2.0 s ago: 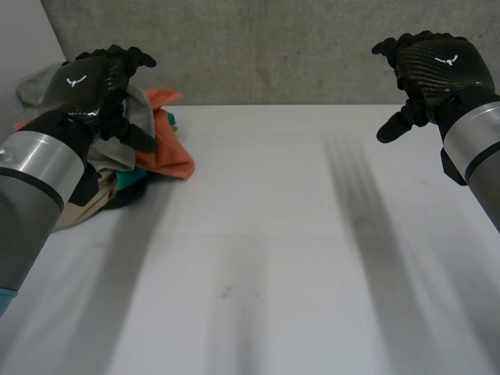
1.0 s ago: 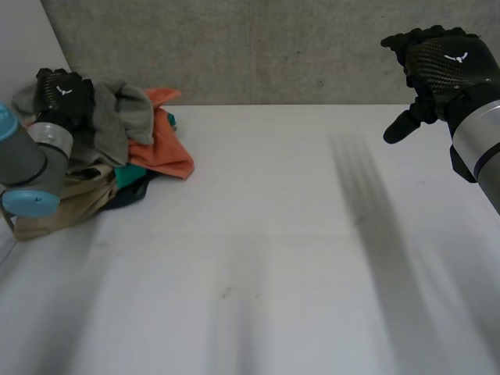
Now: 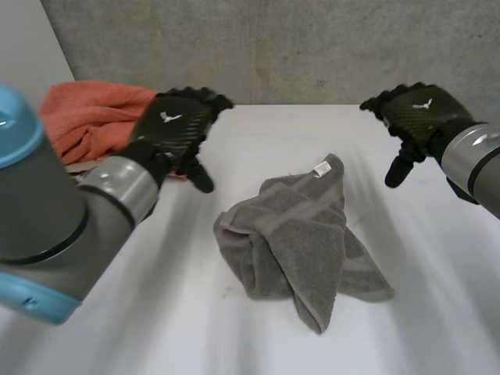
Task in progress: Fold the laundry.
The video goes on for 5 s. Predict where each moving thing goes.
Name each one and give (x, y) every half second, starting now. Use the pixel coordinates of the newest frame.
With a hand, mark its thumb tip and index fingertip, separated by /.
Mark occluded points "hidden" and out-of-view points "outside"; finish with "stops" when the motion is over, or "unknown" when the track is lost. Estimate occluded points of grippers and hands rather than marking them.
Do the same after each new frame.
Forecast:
gray towel: (297, 238) (297, 238) (294, 227) (285, 199) (270, 195) (309, 187) (309, 210) (312, 198) (316, 177) (320, 156) (315, 166)
left robot hand: (209, 188)/(230, 105) (234, 257)/(252, 186) (259, 211)/(282, 166) (259, 138)/(284, 90) (248, 133)/(270, 87) (199, 150)/(213, 113) (209, 194)/(228, 159) (205, 170)/(223, 137) (198, 129)/(213, 98) (191, 87)/(203, 59) (193, 149)/(204, 123)
right robot hand: (390, 183)/(362, 106) (363, 216)/(320, 162) (356, 262)/(333, 193) (348, 242)/(342, 173) (284, 278)/(292, 215) (405, 148)/(390, 125) (396, 178)/(376, 113) (407, 159)/(387, 97) (424, 127)/(404, 81) (441, 95)/(422, 64) (422, 161)/(407, 138)

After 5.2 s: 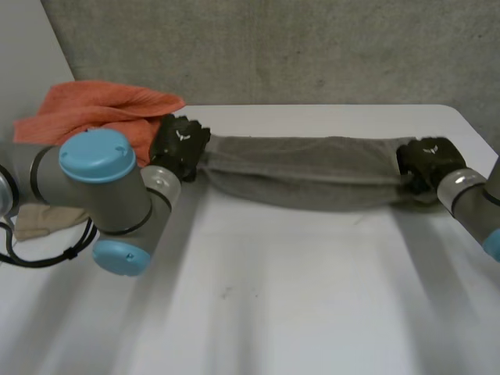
gray towel: (312, 170) (320, 176) (317, 241) (322, 105) (322, 122) (323, 216) (328, 223) (328, 223) (328, 223) (328, 223) (338, 224)
left robot hand: (193, 174)/(205, 148) (178, 186)/(191, 156) (163, 237)/(182, 208) (163, 109)/(174, 81) (164, 150)/(177, 122) (172, 239)/(187, 212) (189, 195)/(199, 164) (198, 180)/(215, 135) (206, 155)/(226, 108) (196, 199)/(221, 137) (190, 205)/(212, 138)
right robot hand: (414, 187)/(402, 168) (455, 213)/(443, 197) (481, 239)/(454, 215) (494, 107)/(481, 83) (497, 143)/(483, 119) (486, 232)/(465, 210) (464, 205)/(445, 177) (449, 199)/(427, 141) (439, 163)/(430, 105) (481, 242)/(459, 179) (455, 214)/(437, 187)

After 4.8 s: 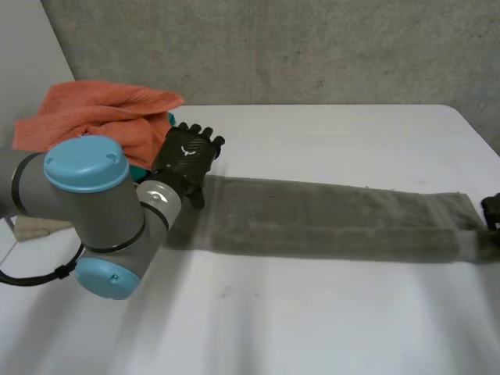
gray towel: (334, 221) (344, 228) (305, 227) (300, 227) (275, 228) (276, 229) (277, 230) (277, 230) (287, 218) (305, 198) (395, 171)
left robot hand: (199, 205)/(220, 141) (177, 205)/(200, 134) (211, 195)/(234, 123) (244, 218)/(268, 149) (188, 205)/(205, 130) (264, 228)/(285, 160) (257, 246)/(278, 182) (246, 237)/(273, 166) (246, 223)/(279, 145) (245, 216)/(280, 135) (286, 219)/(330, 131)
right robot hand: (497, 238)/(487, 219) (393, 177)/(363, 141) (308, 234)/(260, 178) (382, 261)/(355, 225) (259, 269)/(211, 227) (309, 231)/(291, 170) (319, 237)/(302, 174) (319, 268)/(306, 201) (327, 253)/(321, 196) (341, 200)/(337, 168) (425, 171)/(426, 146)

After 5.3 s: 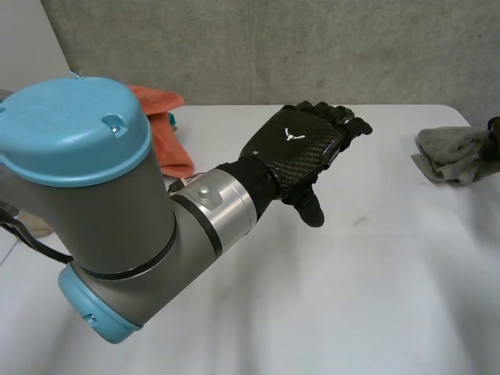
orange towel: (105, 129) (105, 129) (105, 129) (141, 149) (309, 248) (310, 250) (311, 251) (313, 227) (313, 210) (310, 239) (311, 241)
left robot hand: (316, 223)/(368, 130) (261, 178)/(293, 93) (198, 139)/(212, 70) (151, 143)/(159, 106) (287, 231)/(318, 162) (288, 241)/(320, 177) (286, 245)/(317, 192) (242, 209)/(259, 176) (184, 197)/(193, 166) (195, 227)/(214, 184) (235, 227)/(272, 174)
right robot hand: (486, 156)/(491, 133) (434, 160)/(421, 111) (388, 182)/(358, 113) (378, 250)/(339, 183) (413, 220)/(390, 149) (410, 256)/(381, 186) (398, 283)/(369, 223) (393, 242)/(372, 212) (417, 197)/(392, 170) (411, 216)/(381, 174) (420, 250)/(379, 181)

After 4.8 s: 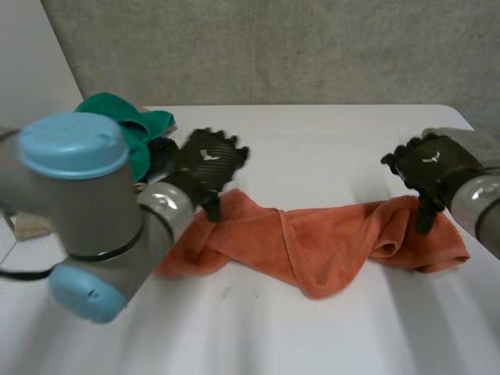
orange towel: (311, 241) (310, 240) (305, 236) (285, 238) (283, 168) (291, 110) (278, 205) (270, 213) (270, 213) (281, 209) (305, 202)
left robot hand: (214, 218)/(246, 152) (255, 233)/(296, 196) (250, 221)/(281, 194) (234, 222)/(262, 186) (217, 150)/(234, 118) (201, 113)/(212, 84) (194, 225)/(212, 187) (167, 231)/(189, 182) (152, 266)/(168, 226) (156, 232)/(168, 209) (159, 150)/(173, 125)
right robot hand: (422, 230)/(384, 160) (419, 266)/(376, 199) (418, 241)/(384, 185) (390, 270)/(364, 217) (369, 174)/(357, 139) (396, 107)/(383, 78) (388, 222)/(369, 198) (397, 241)/(377, 219) (401, 241)/(382, 219) (417, 219)/(395, 196) (452, 162)/(422, 138)

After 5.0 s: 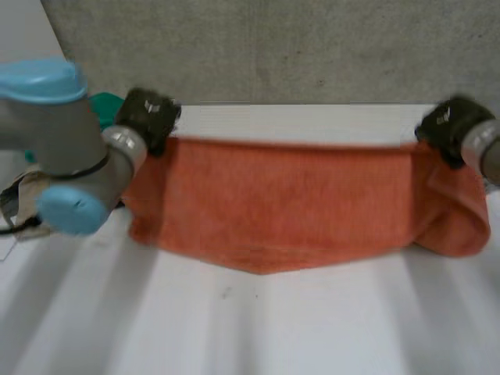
orange towel: (305, 202) (301, 82) (289, 180) (290, 178) (291, 177) (305, 199) (312, 94) (312, 159) (312, 225) (311, 183) (301, 31)
left robot hand: (159, 150)/(173, 125) (152, 80)/(161, 51) (162, 211)/(173, 184) (161, 206)/(171, 179) (159, 201)/(169, 173) (125, 205)/(145, 173) (147, 33)/(158, 6) (143, 157)/(159, 132) (140, 281)/(159, 258) (165, 215)/(175, 193) outside
right robot hand: (452, 162)/(422, 138) (445, 86)/(423, 55) (414, 224)/(405, 200) (420, 225)/(411, 202) (425, 227)/(416, 205) (498, 159)/(481, 133) (498, 27)/(495, 6) (497, 140)/(484, 120) (494, 252)/(473, 234) (491, 230)/(462, 204) outside

